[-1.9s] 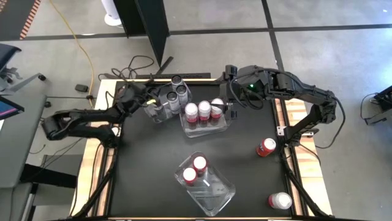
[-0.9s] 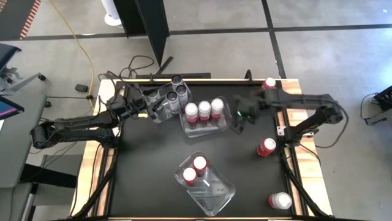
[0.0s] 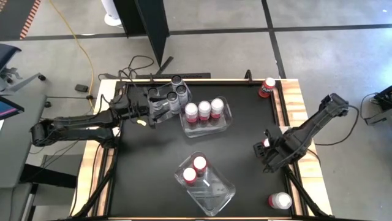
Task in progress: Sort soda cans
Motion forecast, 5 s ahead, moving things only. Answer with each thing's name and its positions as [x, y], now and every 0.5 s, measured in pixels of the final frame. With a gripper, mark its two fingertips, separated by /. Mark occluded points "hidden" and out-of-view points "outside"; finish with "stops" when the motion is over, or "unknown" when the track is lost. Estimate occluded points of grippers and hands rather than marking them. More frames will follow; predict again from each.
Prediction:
red soda can: [266, 147] [266, 147] [262, 148] [246, 149] [230, 155] hidden hidden hidden hidden hidden hidden
robot's right gripper: [259, 146]/[274, 140] [261, 147]/[277, 144] [255, 146]/[269, 144] [248, 149]/[259, 144] [223, 158]/[227, 145] [219, 185]/[215, 169] [209, 185]/[205, 171] [207, 184]/[205, 169] [207, 186]/[206, 169] [208, 185]/[206, 167] [207, 179]/[206, 160]

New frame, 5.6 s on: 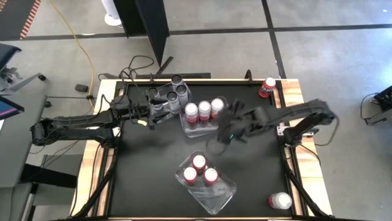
robot's right gripper: [214, 128]/[221, 111] [250, 91]/[264, 85] [258, 80]/[273, 81] [257, 77]/[271, 81] [261, 80]/[274, 85] stops

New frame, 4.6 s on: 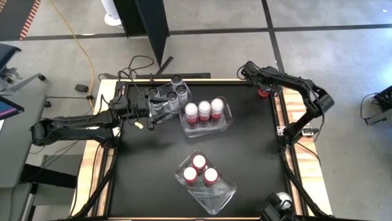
robot's right gripper: [262, 78]/[274, 86] [263, 79]/[273, 85] [264, 82]/[273, 88] [259, 85]/[269, 89] [260, 86]/[270, 91] [262, 85]/[272, 90] [262, 85]/[272, 90] [259, 86]/[272, 92] [260, 82]/[273, 89] stops

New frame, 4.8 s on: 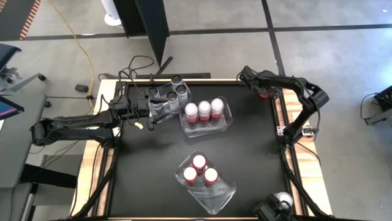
red soda can: [267, 88] [267, 90] [264, 92] [259, 97] [249, 104] [238, 135] [227, 177] [218, 194] [212, 194] [210, 195] [213, 194]
robot's left gripper: [168, 102]/[169, 114] [168, 102]/[169, 114] [168, 102]/[169, 114] [168, 102]/[169, 114] [168, 100]/[170, 112] [170, 113]/[170, 124] [171, 119]/[171, 130] stops
robot's right gripper: [262, 82]/[274, 90] [262, 84]/[272, 90] [261, 85]/[270, 90] [253, 90]/[264, 94] [244, 96]/[256, 96] [231, 132]/[238, 121] [227, 190]/[224, 173] [214, 209]/[210, 193] [208, 204]/[205, 189] stops

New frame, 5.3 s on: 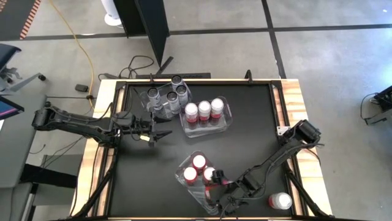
robot's right gripper: [208, 205]/[205, 187] [209, 205]/[205, 187] [220, 202]/[216, 185] [221, 196]/[217, 179] [226, 200]/[220, 185] [224, 199]/[219, 184] [223, 196]/[218, 181] [223, 198]/[219, 184] [224, 205]/[219, 189] [223, 205]/[218, 189] [222, 200]/[219, 189]

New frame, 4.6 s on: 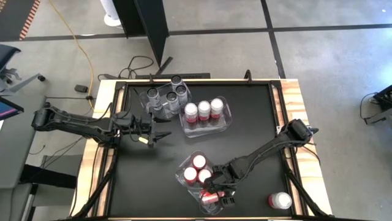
robot's right gripper: [222, 205]/[218, 189] [222, 199]/[220, 188] [221, 202]/[218, 188] [223, 204]/[220, 187] [215, 198]/[216, 183] [210, 198]/[214, 184] [213, 204]/[214, 187] [210, 202]/[211, 185] [213, 204]/[214, 187] [215, 204]/[215, 188] [217, 204]/[217, 192]

